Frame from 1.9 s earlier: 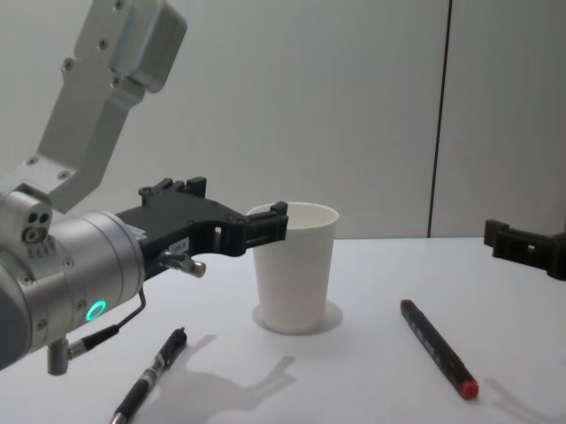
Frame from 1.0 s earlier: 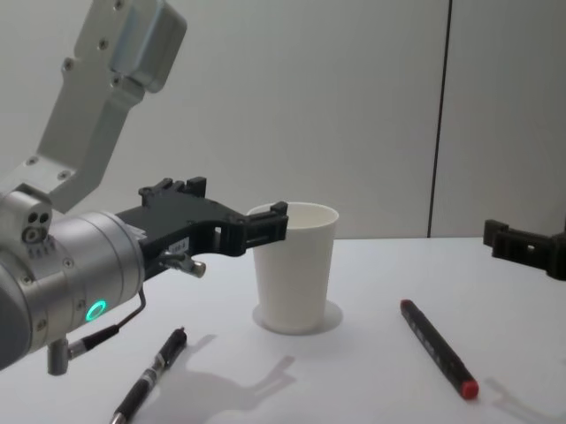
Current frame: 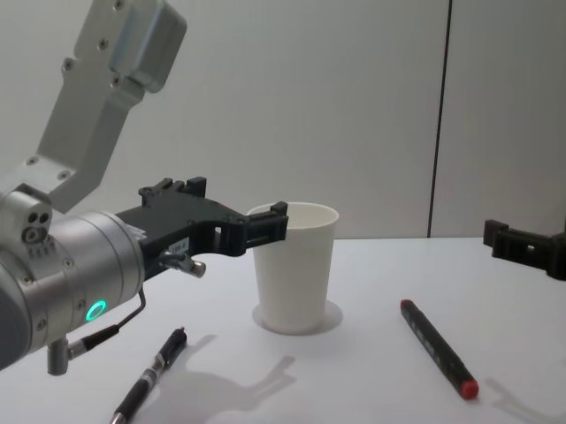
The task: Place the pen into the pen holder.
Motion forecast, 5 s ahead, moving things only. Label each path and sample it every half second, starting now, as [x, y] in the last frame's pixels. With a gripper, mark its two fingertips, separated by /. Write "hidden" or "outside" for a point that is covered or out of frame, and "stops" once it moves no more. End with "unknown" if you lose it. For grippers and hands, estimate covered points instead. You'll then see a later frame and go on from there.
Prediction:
black marker with red ends: [438, 348] [438, 348] [438, 348] [438, 348] [438, 348] [438, 348] [438, 348] [438, 348] [428, 350] [432, 337] [413, 279]
right gripper: [490, 232]/[564, 227] [485, 238]/[564, 229] [463, 248]/[542, 242] [442, 259]/[519, 256] [403, 271]/[474, 268] [379, 286]/[445, 281] [369, 301]/[430, 294] [378, 310]/[423, 305] [394, 308]/[411, 307] [395, 297]/[412, 295] [379, 242]/[396, 239]

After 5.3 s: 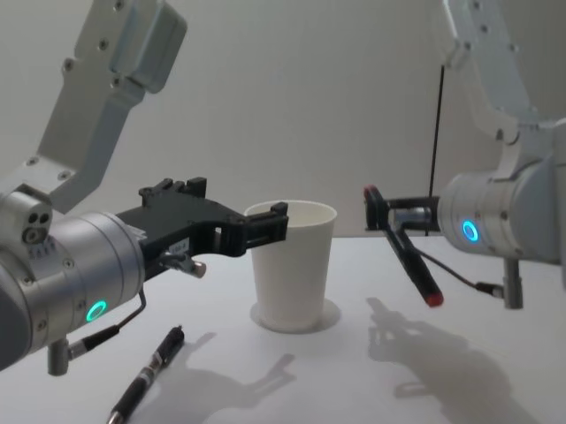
black marker with red ends: [402, 245] [364, 182] [326, 120] [302, 76] [296, 74] [290, 113] [292, 180] [294, 247] stops
right gripper: [370, 209]/[386, 206] [332, 148]/[349, 142] [293, 86]/[313, 77] [269, 41]/[290, 30] [264, 39]/[284, 28] [250, 64]/[276, 51] [227, 88]/[270, 67] [203, 111]/[265, 84] [215, 94]/[280, 67] [266, 75]/[336, 52] [329, 69]/[403, 51]

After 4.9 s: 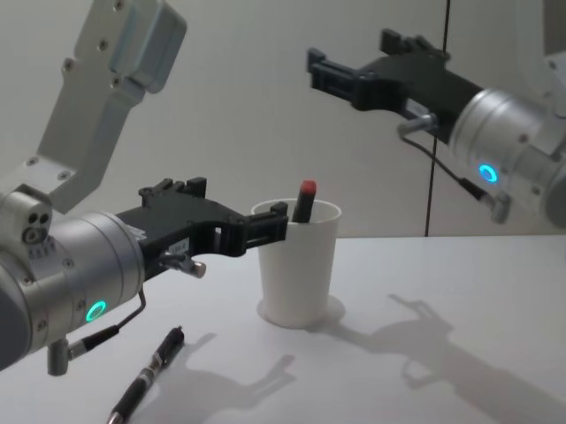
left gripper: [198, 186]/[280, 212] [198, 186]/[280, 212] [198, 186]/[280, 212] [170, 219]/[253, 243] [143, 255]/[228, 277] [124, 300]/[211, 325] [112, 335]/[194, 360] [108, 355]/[178, 374] [107, 370]/[163, 384] [103, 377]/[152, 390] [108, 380]/[148, 392]
right gripper: [314, 60]/[387, 41] [391, 105]/[468, 94] [425, 134]/[504, 126] [433, 141]/[512, 134] [439, 146]/[518, 140] stops

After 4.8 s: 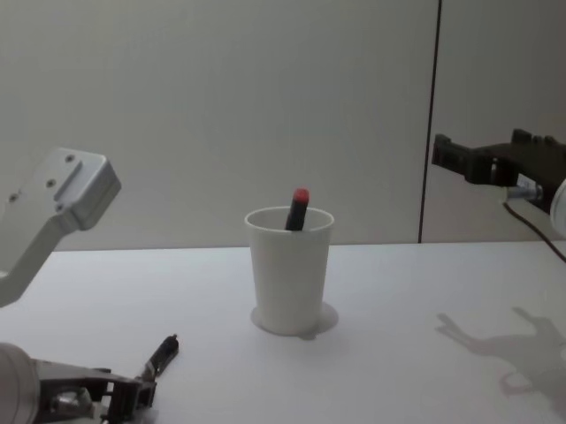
black and silver ballpoint pen: [141, 383] [146, 381] [150, 379] [150, 361] [140, 280] [126, 190] [149, 110] [193, 51] [259, 25] [336, 28] [371, 37]
left gripper: [103, 379]/[148, 392] [115, 381]/[148, 391] [128, 383]/[148, 391] [130, 367]/[149, 373] [120, 289]/[138, 293] [106, 203]/[124, 205] [126, 128]/[144, 128] [171, 72]/[188, 72] [236, 40]/[254, 45] [309, 38]/[325, 52] [342, 44]/[356, 61]
right gripper: [440, 145]/[519, 140] [440, 146]/[519, 140] [440, 146]/[519, 141] [440, 147]/[519, 141] [440, 147]/[519, 141] [440, 147]/[519, 141] [440, 147]/[519, 141] [440, 147]/[519, 141] [440, 147]/[519, 141] [440, 147]/[519, 141] [425, 144]/[501, 137]

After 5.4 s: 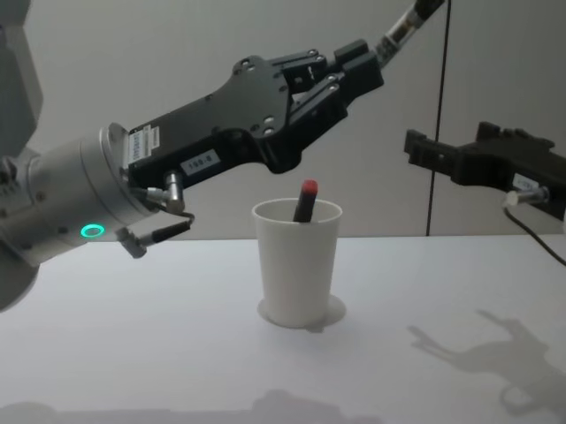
left gripper: [360, 50]/[373, 68] [363, 52]/[377, 70] [365, 53]/[378, 72] [365, 53]/[378, 72] [365, 53]/[378, 72] [365, 53]/[378, 72] [365, 53]/[378, 72] [365, 53]/[378, 72] [365, 53]/[378, 72] [364, 53]/[378, 72] [364, 48]/[387, 81]
right gripper: [411, 142]/[484, 133] [390, 144]/[455, 129] [373, 144]/[429, 124] [383, 125]/[425, 102] [424, 73]/[456, 60] [433, 34]/[429, 12] [417, 15]/[430, 6] [402, 4]/[424, 8] [403, 7]/[424, 8] stops

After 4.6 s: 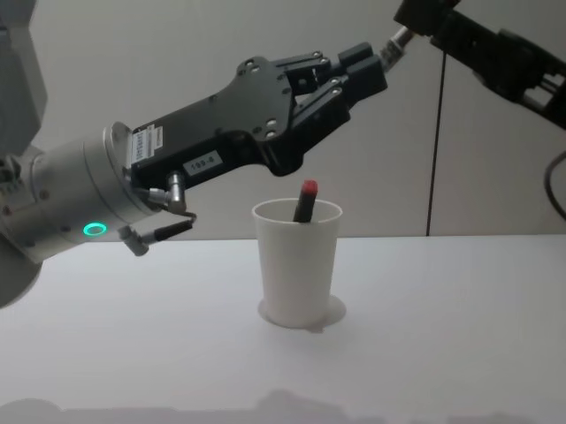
black and silver ballpoint pen: [395, 48] [398, 46] [400, 46] [408, 48] [419, 62] [424, 85] [410, 99] [375, 101] [342, 107] [315, 117] [310, 117]
left gripper: [364, 53]/[378, 72] [364, 46]/[390, 83] [362, 40]/[399, 96] [357, 38]/[400, 101] stops
right gripper: [404, 11]/[422, 9] [405, 9]/[421, 8] [406, 9]/[422, 8] [411, 13]/[427, 12] [416, 34]/[434, 32] [415, 69]/[433, 65] [399, 90]/[418, 86] [365, 92]/[383, 89] [332, 98]/[351, 96] [305, 108]/[325, 106] [300, 109]/[319, 106]

